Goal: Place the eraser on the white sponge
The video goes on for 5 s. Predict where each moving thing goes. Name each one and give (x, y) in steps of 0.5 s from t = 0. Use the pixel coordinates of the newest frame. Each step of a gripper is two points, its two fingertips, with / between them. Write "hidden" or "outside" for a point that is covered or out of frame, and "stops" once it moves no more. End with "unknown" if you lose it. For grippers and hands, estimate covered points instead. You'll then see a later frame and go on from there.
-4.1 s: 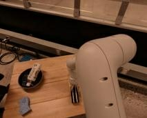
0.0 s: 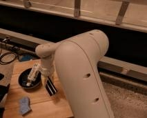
black eraser with white stripes: (50, 86) (47, 86) (44, 86) (33, 89) (28, 91) (25, 93) (23, 95) (22, 95) (21, 96) stops
robot's right gripper: (47, 86)/(49, 85) (44, 86)/(46, 85) (42, 86)/(44, 85) (28, 90)/(31, 89) (26, 92)/(28, 91) (23, 95)/(25, 94) (19, 98)/(22, 96) (18, 98)/(20, 96) (16, 100)/(21, 96) (15, 101)/(21, 95) (13, 104)/(23, 94)

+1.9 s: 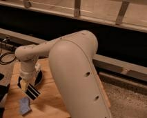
black eraser with white stripes: (29, 90) (25, 93) (23, 95) (22, 95) (21, 95) (21, 96) (21, 96) (21, 96) (28, 95) (29, 95) (29, 95)
blue-grey sponge: (25, 106) (25, 106) (25, 106) (25, 106) (25, 106) (25, 106) (25, 106) (25, 106) (28, 106) (29, 107) (29, 107)
robot's right gripper: (26, 92)/(28, 90) (23, 95)/(25, 94) (20, 97)/(22, 96) (19, 98)/(21, 96) (17, 99)/(21, 96) (15, 101)/(21, 95) (13, 103)/(23, 95) (13, 104)/(23, 95) (12, 105)/(24, 94) (11, 107)/(26, 93) (13, 106)/(27, 94)

